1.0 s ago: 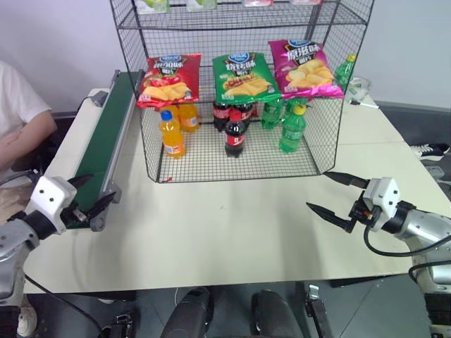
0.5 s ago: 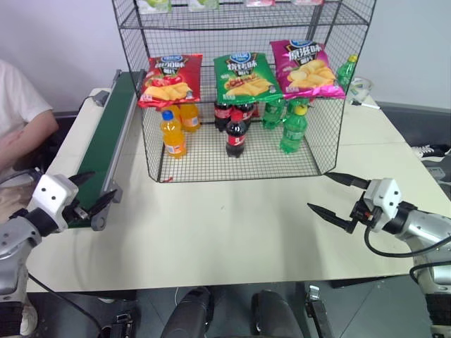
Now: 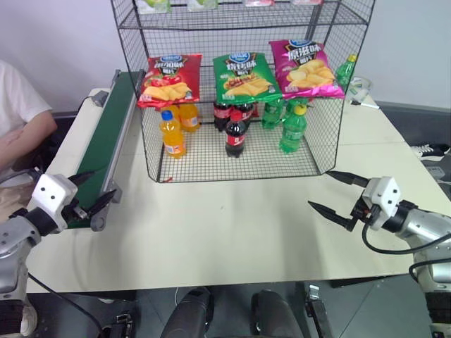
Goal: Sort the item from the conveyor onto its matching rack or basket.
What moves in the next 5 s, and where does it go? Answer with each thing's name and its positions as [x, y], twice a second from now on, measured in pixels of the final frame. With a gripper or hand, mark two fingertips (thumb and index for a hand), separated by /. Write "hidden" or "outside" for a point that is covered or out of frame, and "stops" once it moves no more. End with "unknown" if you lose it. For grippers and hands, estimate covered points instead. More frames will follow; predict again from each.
red chip bag: [170, 80] [170, 78] [170, 75] [142, 66] [113, 41] [124, 82] [117, 92] [111, 103] [106, 115] [102, 129] [95, 144]
left gripper: [95, 171]/[117, 189] [96, 171]/[118, 189] [97, 171]/[119, 189] [100, 171]/[122, 188] [101, 170]/[123, 187] [103, 181]/[123, 197] [95, 185]/[116, 204] [73, 195]/[99, 213] [43, 216]/[69, 234] [25, 224]/[49, 241] [43, 221]/[65, 237]
right gripper: [307, 201]/[325, 172] [308, 199]/[325, 171] [307, 199]/[324, 170] [306, 199]/[323, 169] [304, 199]/[321, 169] [300, 198]/[318, 168] [294, 195]/[311, 165] [277, 206]/[287, 176] [257, 222]/[262, 189] [248, 219]/[252, 187] [243, 227]/[246, 194]
person's hand: outside outside [154, 85]/[157, 94] [107, 55]/[114, 66] [107, 51]/[112, 60] [115, 90]/[123, 105] outside outside outside outside outside

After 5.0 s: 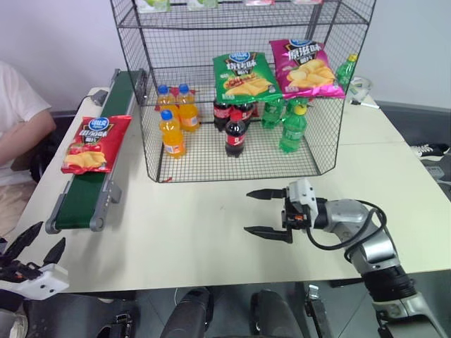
red chip bag: [95, 144] [88, 163] [81, 183] [74, 205] [69, 211] [93, 176] [135, 121] [152, 101] [168, 81] [171, 77] [170, 78]
left gripper: [43, 221]/[65, 237] [48, 219]/[70, 236] [47, 220]/[69, 235] [49, 215]/[71, 233] [58, 215]/[69, 226] [86, 176]/[90, 183] [127, 115]/[131, 124] [146, 96]/[151, 103] [166, 76]/[171, 83] [166, 90]/[179, 104] [161, 125]/[182, 145]
right gripper: [243, 227]/[246, 194] [241, 226]/[245, 192] [241, 225]/[245, 192] [241, 224]/[245, 191] [241, 223]/[245, 190] [246, 195]/[260, 165] [254, 157]/[280, 133] [253, 154]/[282, 131] stops

